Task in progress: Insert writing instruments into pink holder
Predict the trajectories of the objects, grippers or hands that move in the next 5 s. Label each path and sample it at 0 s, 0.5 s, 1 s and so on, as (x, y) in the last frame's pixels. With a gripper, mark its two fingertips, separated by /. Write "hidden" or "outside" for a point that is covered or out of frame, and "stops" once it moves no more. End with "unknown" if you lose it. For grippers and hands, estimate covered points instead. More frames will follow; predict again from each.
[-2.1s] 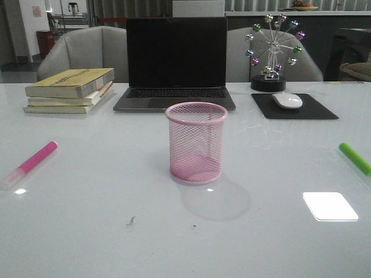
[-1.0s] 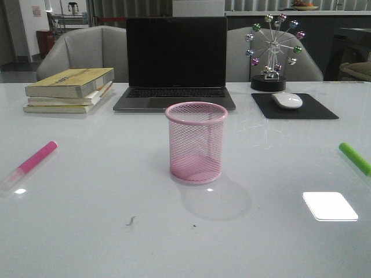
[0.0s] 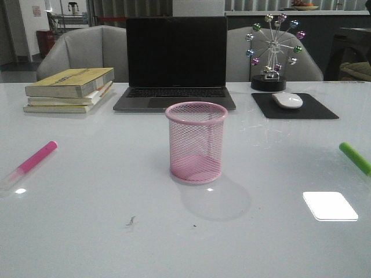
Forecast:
green highlighter pen: (359, 162) (359, 162) (360, 162) (361, 162) (354, 147) (301, 82) (235, 36) (199, 76) (201, 100) (199, 112) (196, 122)
robot's right gripper: outside (364, 112)/outside (360, 160)/outside (362, 174)/outside (365, 171)/outside (297, 71)/(313, 71) (201, 22)/(217, 22) (191, 76)/(207, 74) (194, 78)/(210, 76) (221, 57)/(252, 55) outside

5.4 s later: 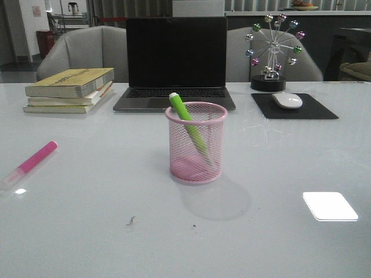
pink highlighter pen: (30, 164) (30, 164) (30, 164) (30, 164) (30, 164) (30, 164) (55, 131) (96, 78) (137, 25) (165, 39) (190, 67)
robot's left gripper: outside outside outside/(12, 55) (18, 113)/(42, 114) (20, 156)/(43, 158) (23, 169)/(46, 170) (33, 167)/(44, 167) (80, 88)/(91, 88) (139, 18)/(150, 18) (189, 10)/(201, 7) (196, 66)/(208, 64)

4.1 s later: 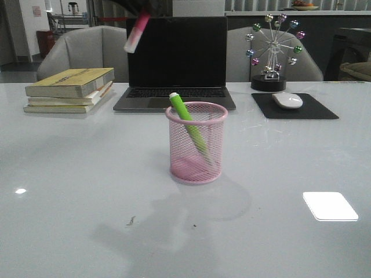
pink highlighter pen: (144, 16) (169, 44) (195, 72) (201, 83) (201, 135) stops
robot's left gripper: (152, 13)/(162, 13) (187, 15)/(200, 12) (199, 72)/(211, 71) (204, 77)/(223, 75) (195, 35)/(221, 32) outside outside outside outside stops

